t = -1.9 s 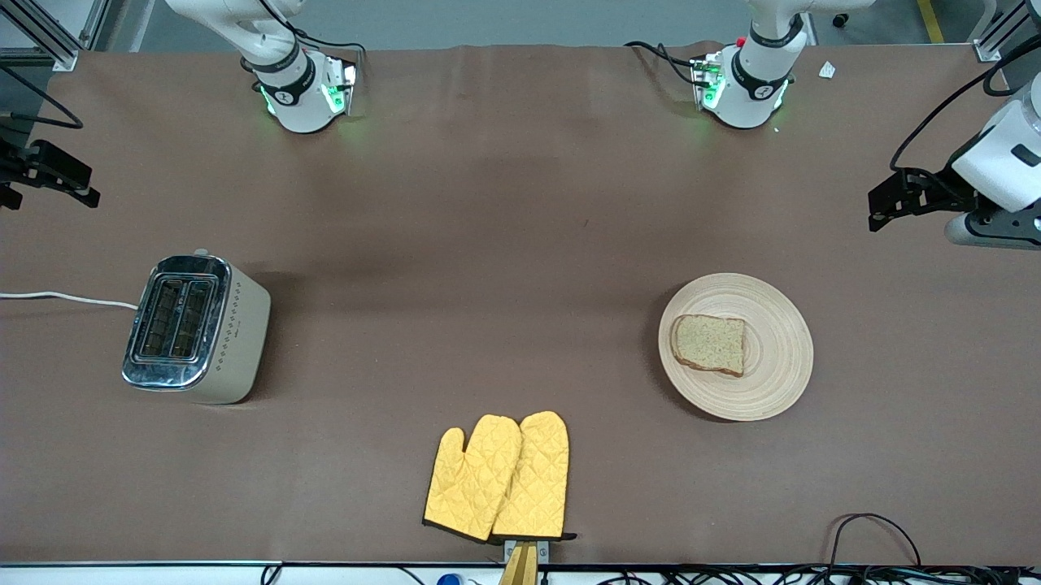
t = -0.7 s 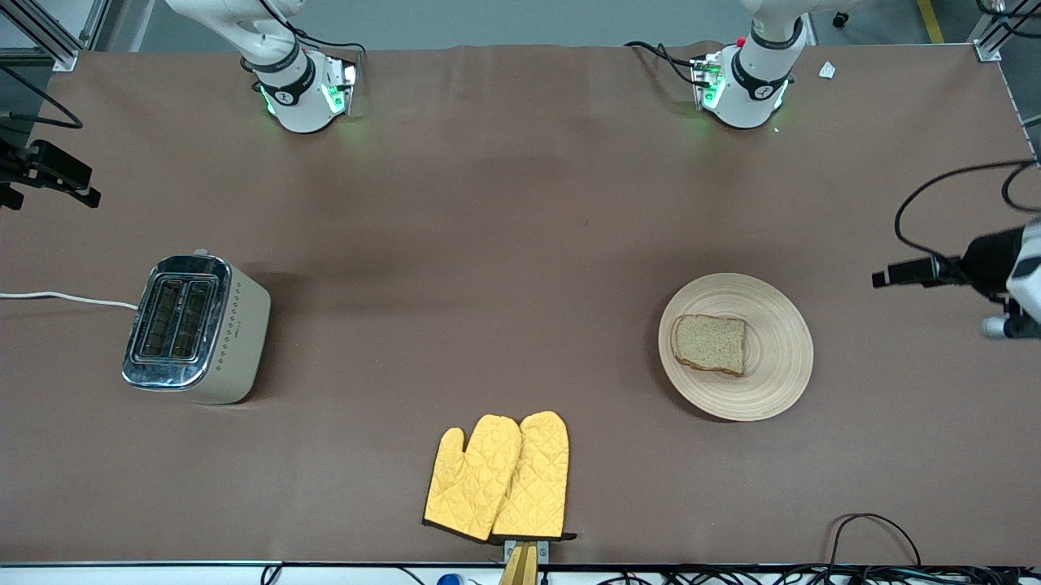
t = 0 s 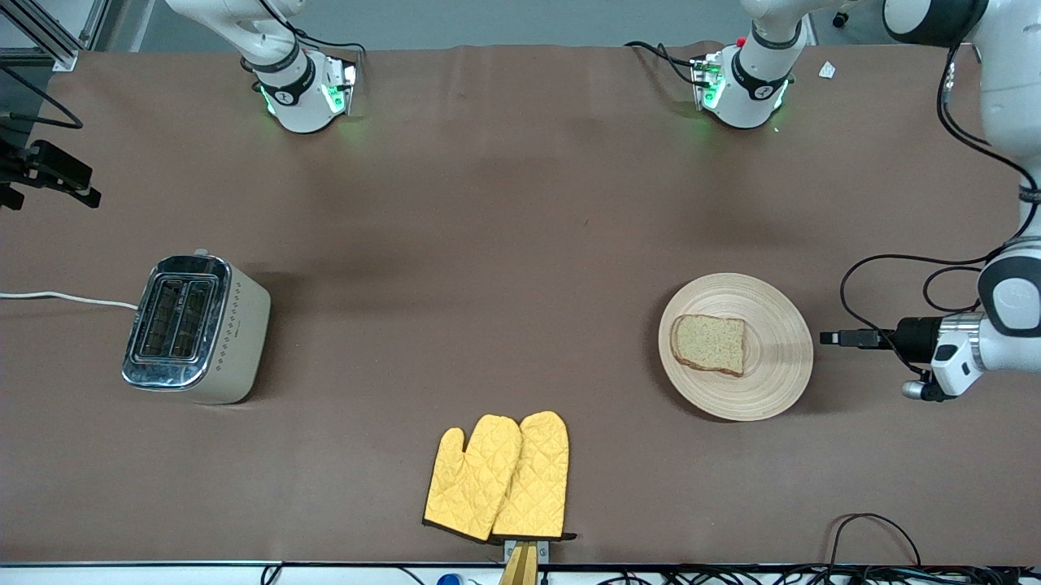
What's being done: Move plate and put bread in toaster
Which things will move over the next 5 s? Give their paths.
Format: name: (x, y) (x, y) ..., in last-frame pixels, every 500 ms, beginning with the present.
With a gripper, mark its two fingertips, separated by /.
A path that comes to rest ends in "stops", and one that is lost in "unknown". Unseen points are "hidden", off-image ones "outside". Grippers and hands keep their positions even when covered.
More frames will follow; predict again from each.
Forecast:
round wooden plate: (735, 346) (735, 346) (735, 346) (705, 344) (668, 342) (628, 339) (536, 334) (444, 329) (420, 323) (416, 327) (416, 331)
slice of bread: (709, 343) (709, 343) (709, 343) (680, 341) (643, 339) (603, 336) (513, 332) (423, 329) (397, 323) stops
robot's left gripper: (821, 339)/(846, 340) (797, 351)/(816, 358) (790, 352)/(801, 358) (789, 352)/(792, 355) (768, 346)/(769, 348) (687, 351)/(689, 353) (561, 355)/(563, 355) (491, 331)/(495, 332) (470, 321)/(473, 323) (469, 324)/(477, 327) (503, 355)/(523, 363)
robot's right gripper: (25, 204)/(97, 202) (25, 204)/(97, 202) (26, 204)/(97, 202) (26, 204)/(97, 202) (26, 204)/(97, 202) (25, 204)/(96, 202) (18, 204)/(89, 203) (10, 207)/(80, 208) (51, 223)/(116, 221) (118, 253)/(177, 253) (202, 286)/(255, 289)

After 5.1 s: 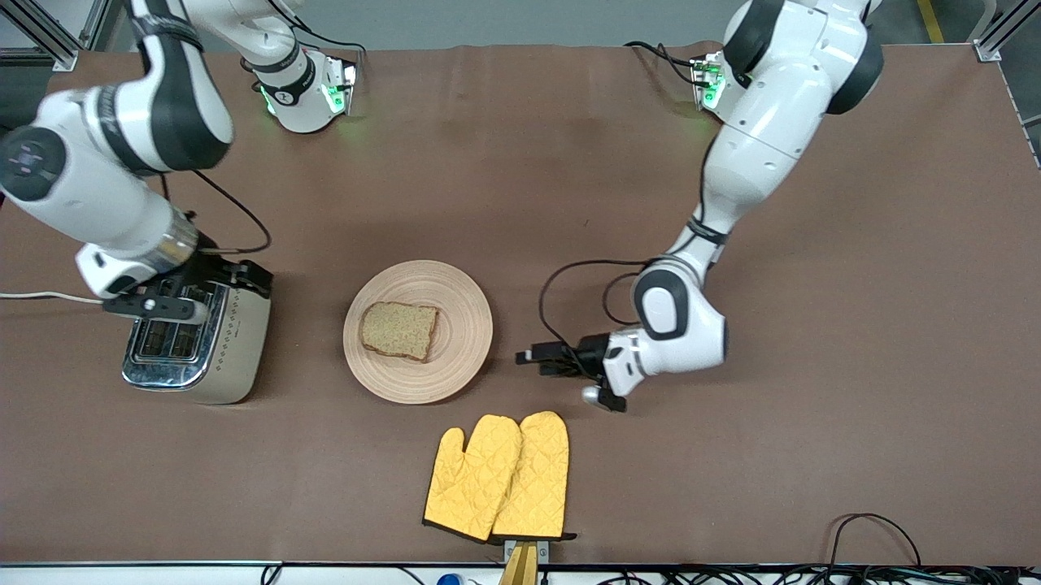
slice of bread: (400, 330) (400, 330) (400, 330) (400, 330) (400, 330) (400, 330) (400, 330) (400, 330) (390, 325) (336, 300) (243, 285)
robot's left gripper: (518, 361)/(539, 371) (636, 387)/(665, 404) (724, 381)/(770, 405) (835, 346)/(893, 364) (871, 272)/(938, 280) (892, 254)/(965, 260) (860, 226)/(935, 233) (876, 226)/(950, 230) (879, 228)/(953, 231) (886, 230)/(958, 232) (894, 232)/(965, 233)
robot's right gripper: (219, 290)/(270, 295) (296, 304)/(341, 313) (336, 307)/(376, 314) (344, 313)/(375, 319) (348, 316)/(374, 322) (351, 318)/(374, 323) (359, 321)/(376, 325) (365, 323)/(370, 324) (363, 318)/(364, 318) (302, 285)/(304, 285) (205, 269)/(207, 269)

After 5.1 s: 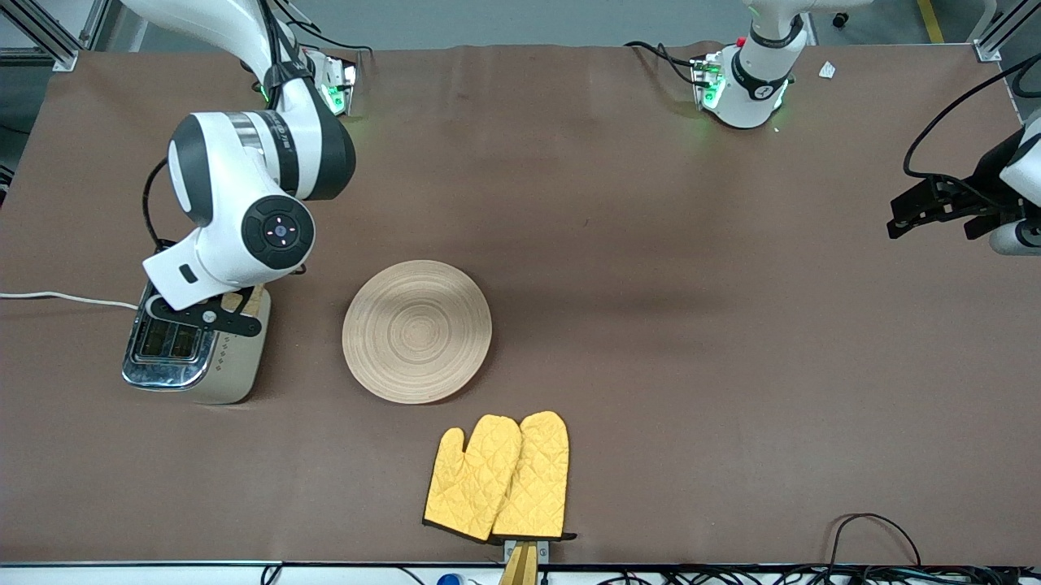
slice of bread: (228, 283) (166, 286) (156, 298) (158, 303) (166, 308) (177, 313) (185, 318) stops
robot's right gripper: (193, 269)/(195, 269) (148, 274)/(149, 275) (136, 289)/(137, 289) (137, 294)/(138, 294) (143, 298)/(144, 299) (148, 308)/(150, 308) (178, 310)/(189, 313) (150, 299)/(207, 315) (115, 255)/(189, 271) (44, 231)/(120, 236) (1, 209)/(77, 209)

